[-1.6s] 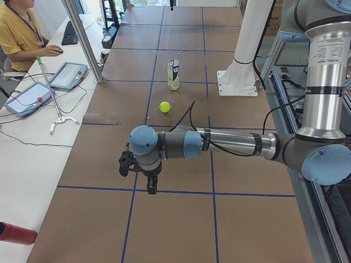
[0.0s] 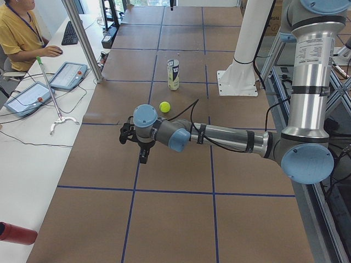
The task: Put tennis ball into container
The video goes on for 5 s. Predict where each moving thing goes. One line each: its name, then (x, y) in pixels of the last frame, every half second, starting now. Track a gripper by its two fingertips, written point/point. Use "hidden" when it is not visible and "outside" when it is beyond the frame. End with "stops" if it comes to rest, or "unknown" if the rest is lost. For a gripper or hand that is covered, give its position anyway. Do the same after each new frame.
yellow tennis ball: (165, 107) (165, 107) (165, 107) (165, 107) (165, 107) (165, 107) (165, 107) (164, 104) (166, 90) (169, 70) (173, 54)
left gripper: (143, 163)/(144, 160) (152, 139)/(152, 135) (161, 114)/(161, 111) (166, 109)/(163, 105) (169, 111)/(164, 106) (168, 112)/(164, 106) (167, 112)/(163, 106) (165, 109)/(163, 103) (168, 95)/(164, 89) (172, 76)/(167, 70) (176, 58)/(170, 53)

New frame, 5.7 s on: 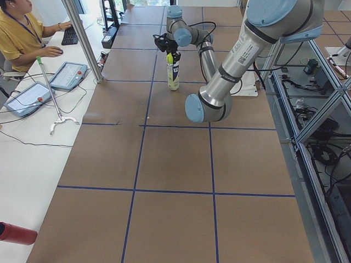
yellow tennis ball: (172, 58) (173, 62) (173, 65) hidden hidden (173, 65) stops
left gripper: (175, 62)/(169, 57) (176, 63)/(168, 55) (171, 68)/(163, 61) (151, 86)/(150, 81) (139, 132)/(141, 128) (130, 196)/(135, 192) (142, 208)/(144, 203) (150, 204)/(151, 200) (157, 200)/(157, 196) (159, 201)/(160, 197) (161, 201)/(161, 197)

